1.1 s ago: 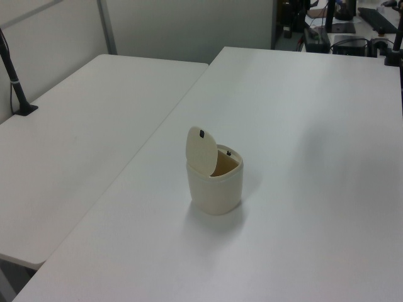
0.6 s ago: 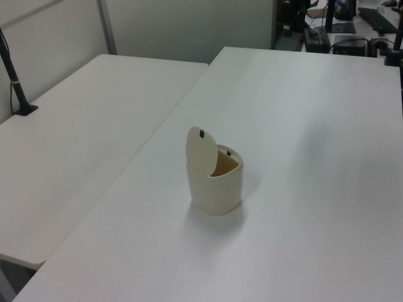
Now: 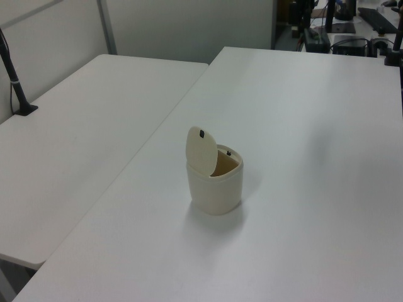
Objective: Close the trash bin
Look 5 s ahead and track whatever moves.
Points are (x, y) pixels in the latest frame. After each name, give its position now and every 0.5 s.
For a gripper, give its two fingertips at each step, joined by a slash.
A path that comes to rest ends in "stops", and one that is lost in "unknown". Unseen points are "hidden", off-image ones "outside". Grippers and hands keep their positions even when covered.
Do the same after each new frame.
cream trash bin lid: (201, 151) (201, 151) (201, 151) (201, 151) (201, 151) (201, 151) (201, 151) (201, 151) (201, 151) (205, 152) (212, 156)
gripper: (306, 28)/(296, 38) (302, 39)/(297, 45) (289, 60)/(290, 62) (270, 71)/(270, 71) (239, 71)/(239, 71) (215, 97)/(215, 97) (201, 113)/(201, 113) (197, 130)/(197, 130) (197, 139)/(197, 139) (199, 130)/(199, 130) (216, 136)/(216, 136)

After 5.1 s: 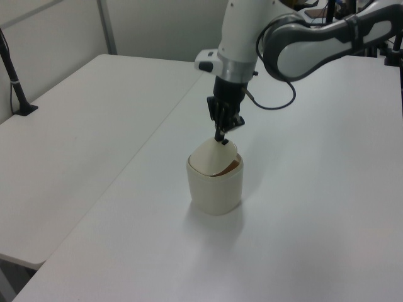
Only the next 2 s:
gripper: (218, 139)/(218, 139) (225, 153)/(225, 153) (222, 147)/(222, 147) (248, 104)/(249, 105) (281, 69)/(276, 81)

